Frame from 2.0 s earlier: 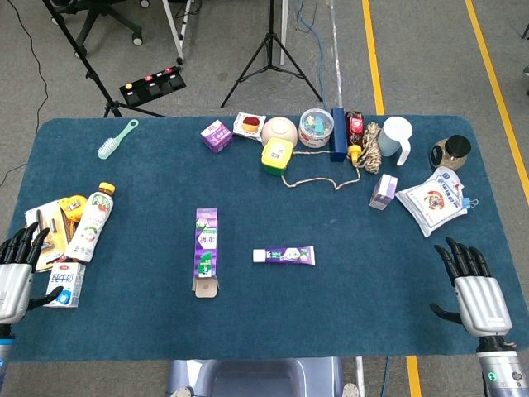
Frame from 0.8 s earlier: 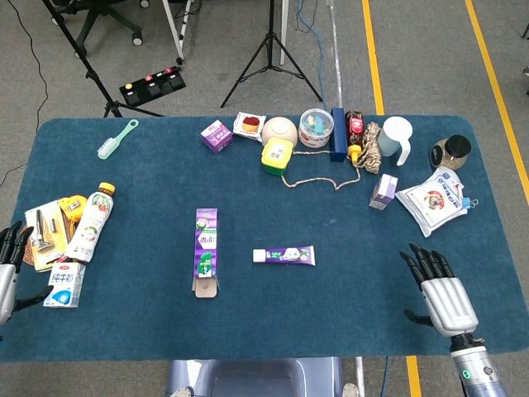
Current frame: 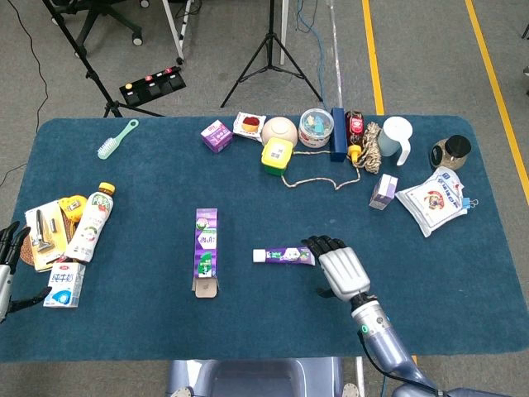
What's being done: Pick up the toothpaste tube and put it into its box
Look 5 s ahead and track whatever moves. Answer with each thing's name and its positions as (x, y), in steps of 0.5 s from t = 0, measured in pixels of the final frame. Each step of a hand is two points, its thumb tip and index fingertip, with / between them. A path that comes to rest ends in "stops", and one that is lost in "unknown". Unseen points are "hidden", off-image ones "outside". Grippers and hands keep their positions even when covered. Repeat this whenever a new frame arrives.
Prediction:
purple toothpaste tube: (284, 256) (284, 256) (284, 256) (284, 256) (284, 256) (285, 255) (290, 255) (313, 247) (331, 241) (347, 239) (360, 236)
left robot hand: (51, 288)/(30, 227) (49, 287)/(27, 226) (47, 286)/(25, 225) (46, 285)/(23, 224) (44, 285)/(20, 224) (45, 285)/(21, 224) (52, 285)/(32, 226) (84, 263)/(88, 204) (141, 236)/(169, 208) (196, 241)/(225, 226) (208, 249)/(239, 237)
right robot hand: (317, 290)/(302, 241) (298, 280)/(284, 237) (290, 273)/(276, 234) (284, 268)/(270, 234) (283, 266)/(272, 237) (283, 263)/(274, 241) (286, 262)/(279, 241) (310, 255)/(303, 232) (329, 250)/(323, 226) (344, 248)/(340, 222) (357, 245)/(355, 219)

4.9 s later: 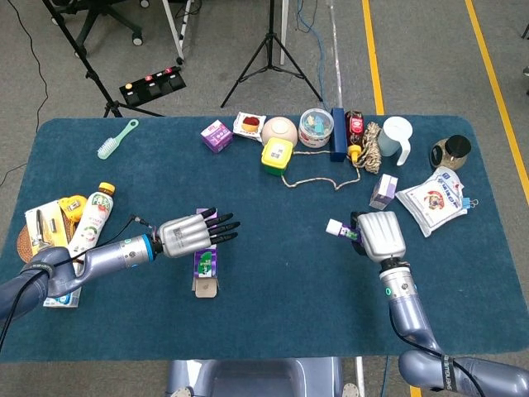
purple toothpaste tube: (358, 237) (367, 234) (370, 236) (365, 241) (352, 247) (320, 250) (301, 247) (294, 244) (297, 241) (299, 244) (293, 244)
purple toothpaste box: (206, 251) (206, 251) (205, 252) (197, 243) (191, 232) (199, 224) (218, 220) (234, 222) (236, 224) (237, 225) (242, 227)
left robot hand: (208, 247)/(238, 235) (207, 254)/(244, 246) (198, 254)/(241, 244) (191, 249)/(223, 234) (184, 241)/(210, 221) (188, 236)/(214, 213) (205, 232)/(232, 207) (222, 233)/(250, 209) (223, 236)/(252, 213) (226, 237)/(254, 212) (232, 238)/(260, 214)
right robot hand: (355, 246)/(353, 219) (364, 242)/(364, 217) (366, 243)/(366, 218) (361, 249)/(360, 223) (348, 255)/(346, 229) (317, 258)/(310, 232) (298, 256)/(290, 228) (291, 253)/(281, 225) (294, 250)/(284, 223) (295, 252)/(285, 226) (288, 252)/(277, 227)

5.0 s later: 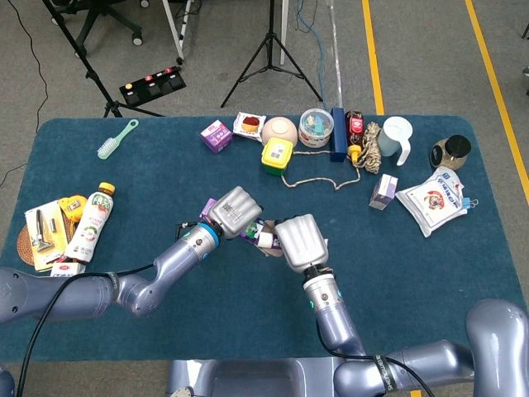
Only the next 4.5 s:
purple toothpaste tube: (293, 244) (300, 246) (308, 247) (303, 249) (299, 251) (291, 248) hidden hidden hidden hidden
purple toothpaste box: (242, 227) (241, 228) (245, 232) (250, 237) (258, 241) (267, 243) (272, 240) (264, 236) (235, 235) (246, 242)
left robot hand: (232, 238)/(260, 214) (236, 239)/(260, 218) (241, 243)/(264, 222) (244, 246)/(269, 228) (247, 252)/(274, 232) (255, 255)/(276, 232) (260, 255)/(277, 228) (255, 252)/(276, 218) (230, 246)/(252, 227) (238, 248)/(267, 208)
right robot hand: (288, 252)/(277, 227) (291, 254)/(279, 228) (293, 256)/(282, 231) (287, 257)/(274, 234) (283, 258)/(269, 236) (280, 256)/(273, 213) (285, 247)/(275, 192) (329, 223)/(320, 161) (370, 232)/(363, 180) (390, 232)/(381, 185)

